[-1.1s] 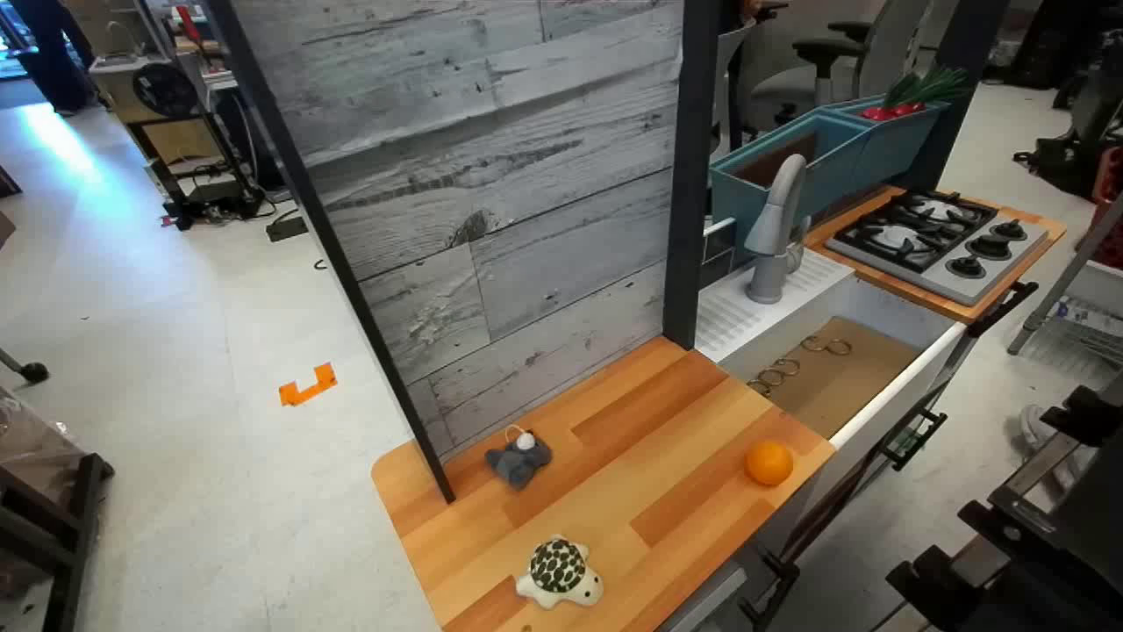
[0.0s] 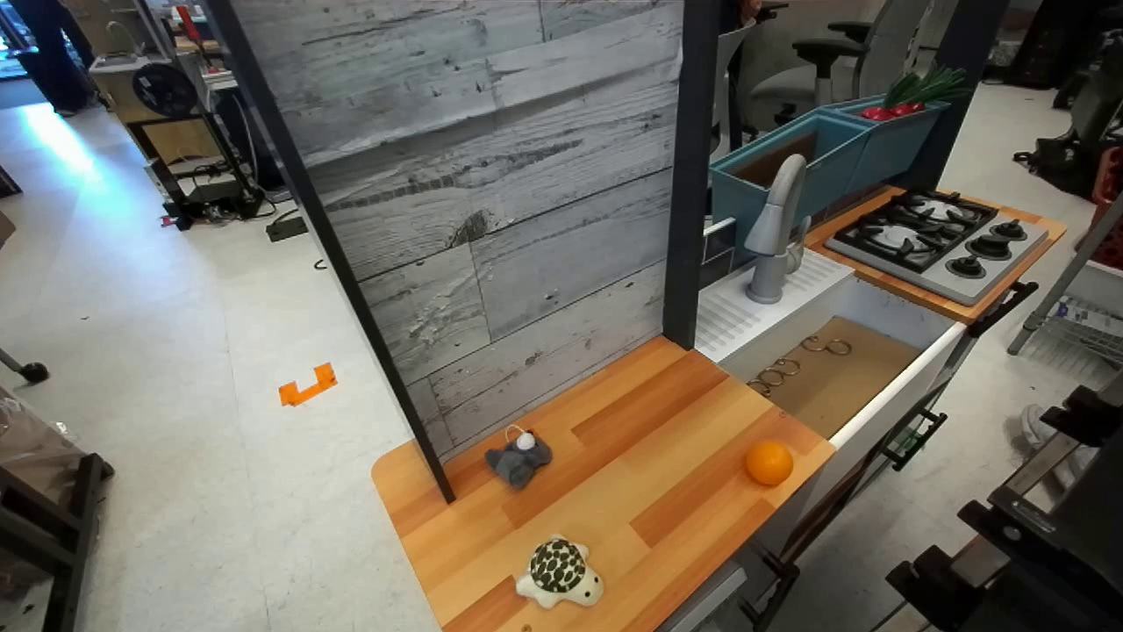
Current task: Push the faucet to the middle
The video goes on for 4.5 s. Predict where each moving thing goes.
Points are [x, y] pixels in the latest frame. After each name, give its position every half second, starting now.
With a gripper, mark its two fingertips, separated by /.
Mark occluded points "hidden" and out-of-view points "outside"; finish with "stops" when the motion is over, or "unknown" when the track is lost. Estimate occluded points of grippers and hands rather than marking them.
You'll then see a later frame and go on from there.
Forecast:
gray toy faucet: [776, 225] [776, 225] [776, 225] [776, 225] [776, 225] [776, 225] [777, 225] [783, 224] [795, 222] [801, 219]
gripper: outside [1048, 46]/[979, 80] [918, 168]/[836, 199] [914, 191]/[828, 220] [852, 202]/[772, 218] [828, 220]/[753, 234] [812, 235]/[740, 252] [824, 232]/[752, 249] [895, 235]/[817, 248] [920, 235]/[840, 244]

